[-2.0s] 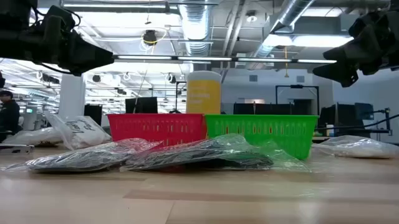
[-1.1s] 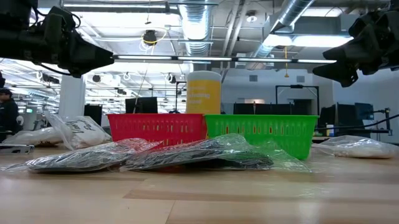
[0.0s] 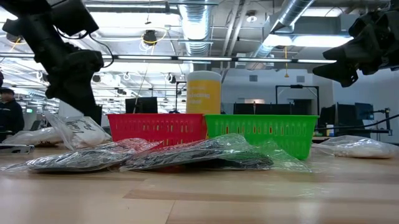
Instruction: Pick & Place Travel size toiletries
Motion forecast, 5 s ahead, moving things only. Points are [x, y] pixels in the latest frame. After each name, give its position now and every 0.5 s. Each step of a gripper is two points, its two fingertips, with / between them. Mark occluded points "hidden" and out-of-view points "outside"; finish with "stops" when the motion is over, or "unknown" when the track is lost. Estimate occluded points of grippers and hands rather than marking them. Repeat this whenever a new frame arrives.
white vanity pack bag: [82, 132] [80, 133] [79, 136] [80, 137] [86, 130] [112, 99] [138, 68] [172, 49] [203, 36] [216, 24] [217, 20]
robot's left gripper: [91, 115]/[95, 111] [82, 124]/[87, 121] [81, 132]/[85, 129] [83, 130]/[83, 130] [92, 114]/[92, 114] [118, 72]/[118, 72] [143, 35]/[143, 35] [180, 26]/[180, 26] [210, 13]/[210, 13] outside outside
robot's right gripper: [321, 58]/[311, 72] [321, 58]/[311, 72] [321, 58]/[311, 72] [321, 58]/[311, 72] [320, 59]/[311, 72] [319, 53]/[310, 68] [316, 46]/[309, 63] [313, 40]/[307, 58] [302, 34]/[297, 52] [279, 27]/[275, 44] [244, 23]/[242, 40]

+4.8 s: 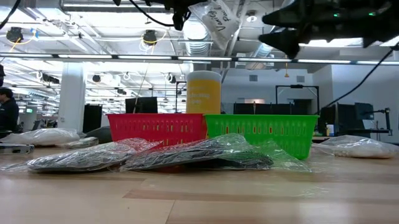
white vanity pack bag: [218, 20] [217, 20] [218, 19] [220, 17] [226, 22] [224, 55] [231, 83] [247, 100] [261, 106] [266, 109] [267, 116]
robot's left gripper: outside outside outside outside [213, 9]/[214, 6] [200, 25]/[200, 22] [193, 41]/[193, 37] [190, 47]/[191, 44] stops
robot's right gripper: [258, 21]/[255, 38] [230, 15]/[226, 33] [223, 11]/[217, 26] [224, 13]/[222, 15] [223, 22]/[222, 24] [223, 51]/[223, 53] [231, 84]/[232, 85] [248, 99]/[250, 100] [264, 104]/[266, 104] [264, 102]/[267, 102] [263, 117]/[266, 118]

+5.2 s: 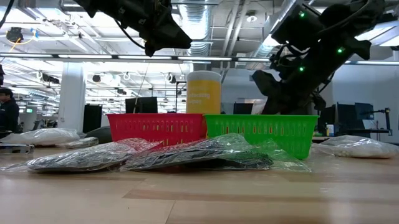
white vanity pack bag: [267, 120] [266, 121] [266, 123] [271, 124] [274, 128] stops
robot's right gripper: [262, 118]/[266, 119] [260, 117]/[265, 118] [256, 115]/[267, 117] [267, 105]/[276, 107] [273, 94]/[279, 95] [303, 97]/[306, 99] [335, 112]/[331, 114] [336, 138]/[328, 134] [335, 157]/[325, 148] [330, 154]/[327, 152] [328, 151]/[328, 151]

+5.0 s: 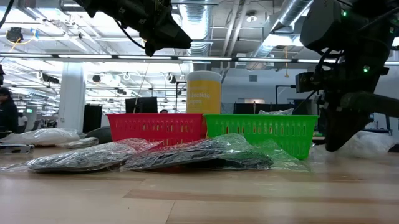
clear bag with cream-colored item: [356, 145] [334, 117] [307, 75] [282, 67] [258, 69] [238, 78] [226, 100] [228, 108] [229, 116] [229, 122] [229, 123]
robot's right gripper: [328, 151]/[328, 151] [311, 119]/[311, 119] [282, 68]/[282, 68] [252, 52]/[252, 52] [230, 53]/[230, 53] [229, 58]/[229, 58] [213, 83]/[213, 83] [212, 100]/[212, 100] [212, 102]/[213, 104] [212, 95]/[214, 104] [214, 79]/[216, 88]

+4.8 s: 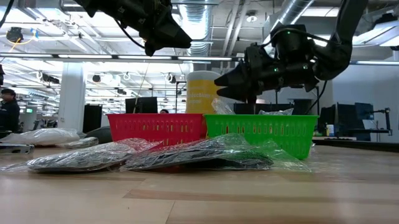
dark gray toiletry bottle: [108, 135] [108, 135] [108, 135] [108, 135] [108, 135] [104, 135] [101, 135] [101, 135] [102, 128] [109, 108] [124, 86]
robot's left gripper: [191, 46]/[192, 43] [174, 70]/[175, 69] [144, 95]/[145, 96] [125, 110]/[123, 113] [114, 126]/[110, 131] [108, 139]/[105, 143] [109, 140]/[106, 143] [109, 140]/[107, 143] [111, 137]/[109, 140] [123, 109]/[123, 106] [144, 83]/[142, 75]
robot's right gripper: [213, 82]/[215, 92] [216, 73]/[218, 83] [216, 64]/[216, 75] [216, 63]/[216, 74] [216, 57]/[215, 68] stops

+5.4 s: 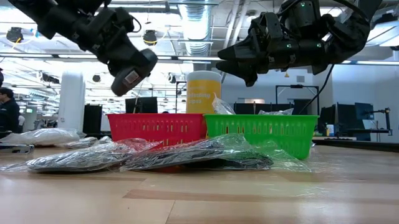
dark gray toiletry bottle: [134, 73] [153, 84] [168, 104] [174, 111] hidden hidden hidden hidden hidden hidden hidden
robot's left gripper: [151, 73]/[150, 65] [167, 92]/[168, 88] [183, 103]/[187, 100] [183, 111]/[188, 108] [183, 110]/[188, 107] [178, 110]/[183, 109] [145, 105]/[155, 104] [113, 125]/[126, 125] [106, 128]/[119, 128] [102, 137]/[114, 138] [101, 142]/[113, 143]

